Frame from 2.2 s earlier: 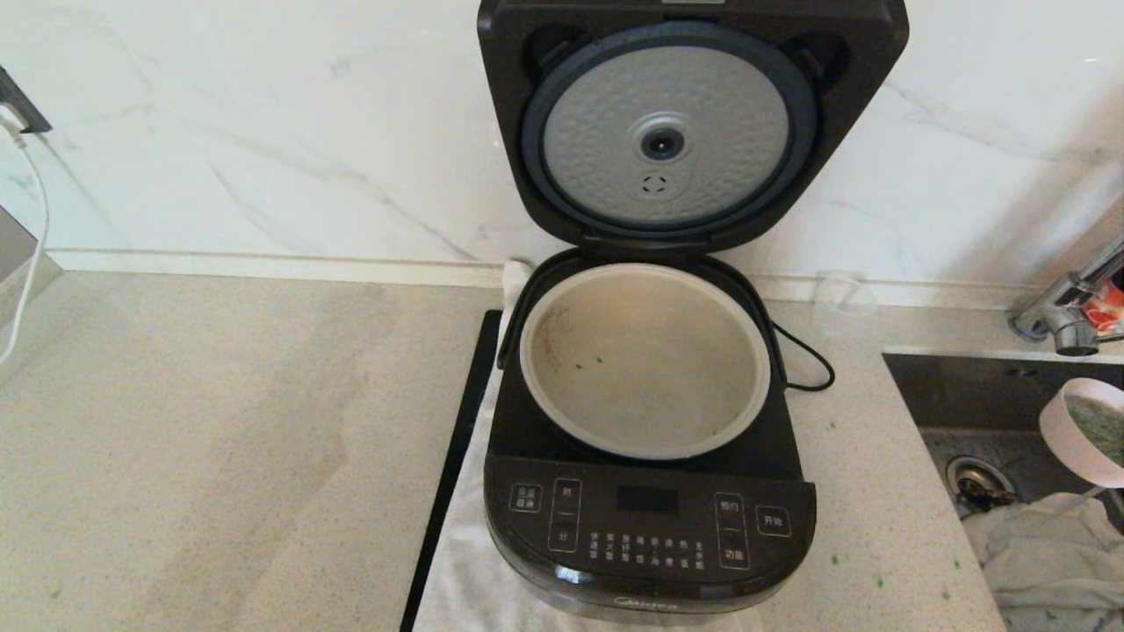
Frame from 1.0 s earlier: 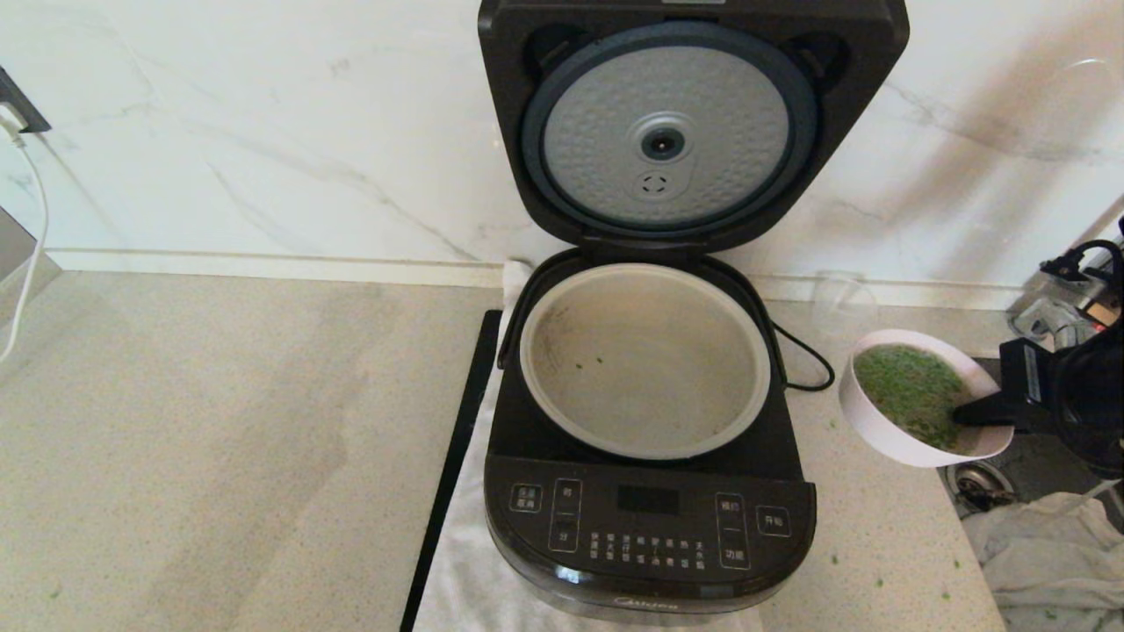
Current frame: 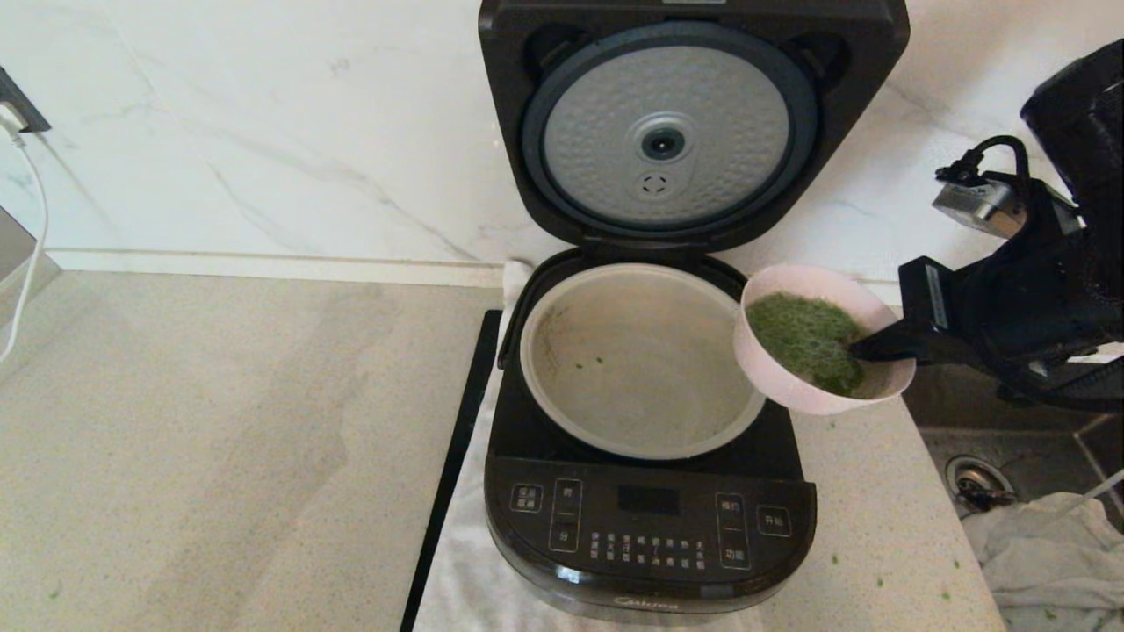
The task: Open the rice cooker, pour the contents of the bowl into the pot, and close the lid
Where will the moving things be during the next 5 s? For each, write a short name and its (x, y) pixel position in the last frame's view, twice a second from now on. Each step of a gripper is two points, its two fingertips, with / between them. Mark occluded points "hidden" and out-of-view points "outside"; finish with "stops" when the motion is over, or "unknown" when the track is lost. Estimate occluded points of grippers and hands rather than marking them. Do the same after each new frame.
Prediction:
pink bowl: (824, 341) (754, 328) (685, 316) (638, 317) (633, 313) (648, 297) (651, 289) (650, 271) (655, 242) (651, 233) (647, 242)
robot's right gripper: (853, 354)/(855, 355) (786, 328)/(788, 329) (721, 322)/(723, 323) (679, 327)/(681, 328) (672, 326)/(674, 326) (703, 297)/(705, 297) (707, 287)/(709, 287) (708, 257)/(710, 257) (721, 212)/(724, 212) stops

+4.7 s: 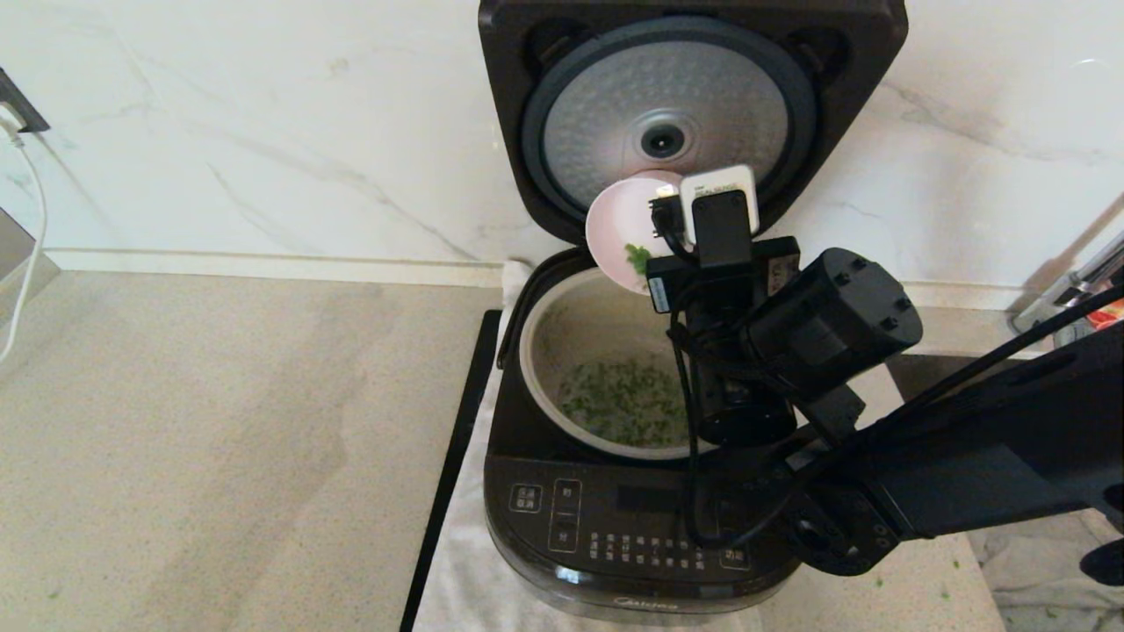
pink bowl: (648, 233) (647, 247) (662, 249) (738, 243) (882, 281) (1002, 345) (1082, 392) (1108, 419) hidden hidden hidden
robot's right gripper: (714, 210)/(716, 210) (709, 214)/(711, 213) (721, 239)/(723, 239) (788, 247)/(791, 247) (920, 287)/(922, 288) (1075, 373)/(1078, 374) outside outside outside outside outside

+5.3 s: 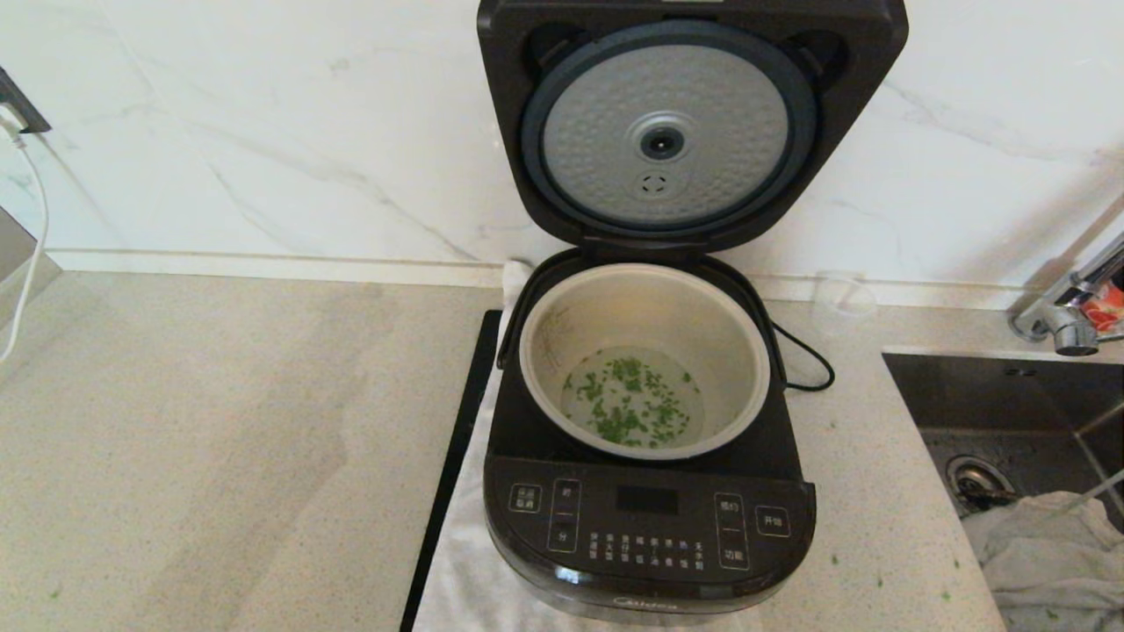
pink bowl: hidden hidden hidden hidden hidden (1121, 437) (1052, 413) (976, 374) (910, 325) (825, 307) (730, 303)
robot's right gripper: outside outside outside outside outside outside (1083, 446)/(1085, 448) (1004, 394)/(1006, 395) (943, 344)/(945, 345) (854, 318)/(856, 319) (764, 318)/(767, 319)

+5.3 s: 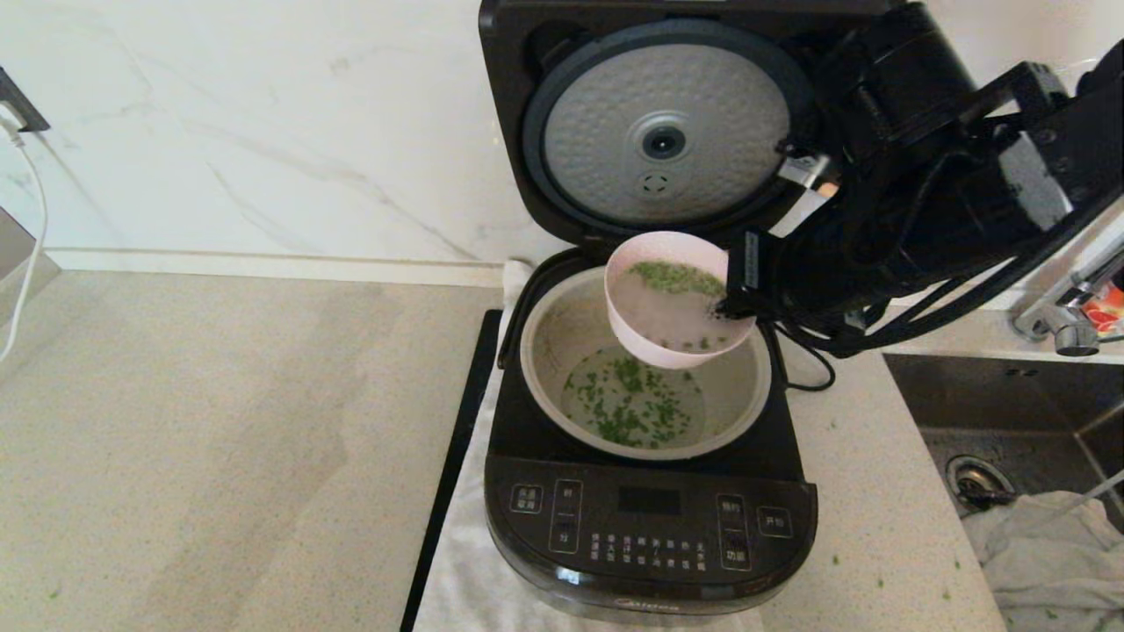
pink bowl: (680, 300) (649, 294) (649, 282) (649, 278) (647, 271) (652, 245) (654, 219) (644, 228) (634, 237) (766, 273) (899, 309)
robot's right gripper: (722, 313)/(724, 314) (689, 304)/(691, 305) (700, 293)/(702, 294) (702, 283)/(704, 284) (697, 261)/(699, 261) (710, 215)/(713, 214) (724, 183)/(727, 182) (702, 195)/(705, 194) (701, 210)/(704, 210) (754, 256)/(757, 255) (908, 309)/(911, 309)

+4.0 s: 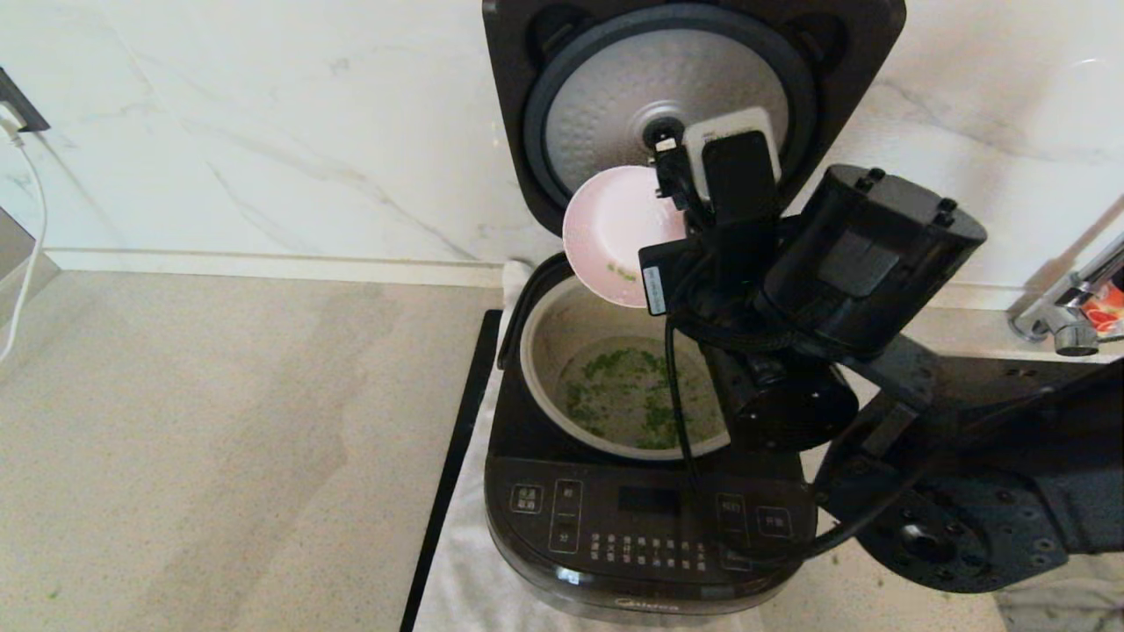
pink bowl: (634, 237) (766, 273) (899, 309) (1016, 351) (1122, 397) hidden hidden hidden hidden hidden hidden
robot's right gripper: (701, 210)/(704, 210) (754, 256)/(757, 255) (908, 309)/(911, 309) (1093, 356)/(1095, 358) outside outside outside outside outside outside outside

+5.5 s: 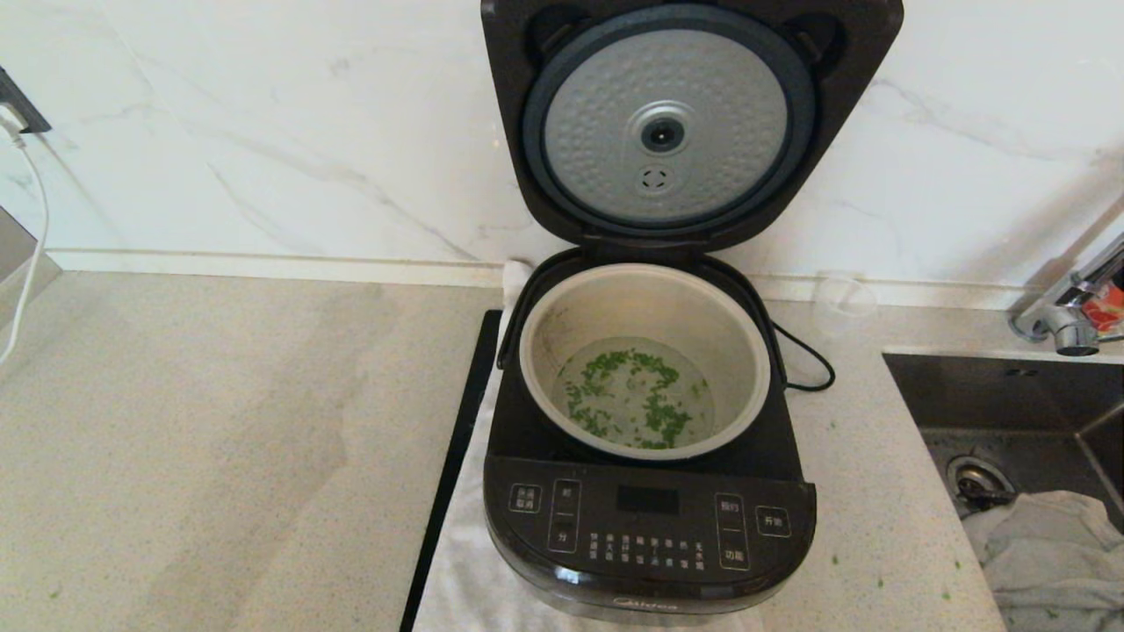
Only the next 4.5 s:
pink bowl: hidden hidden (1122, 423) (1039, 397) (931, 366) (817, 334) (702, 302) (665, 279) (646, 266) (642, 259)
robot's right gripper: outside outside outside (1070, 427)/(1073, 429) (985, 376)/(987, 378) (858, 355)/(860, 356) (743, 317)/(745, 318) (704, 287)/(706, 288) (691, 280)/(693, 281) (700, 262)/(702, 262)

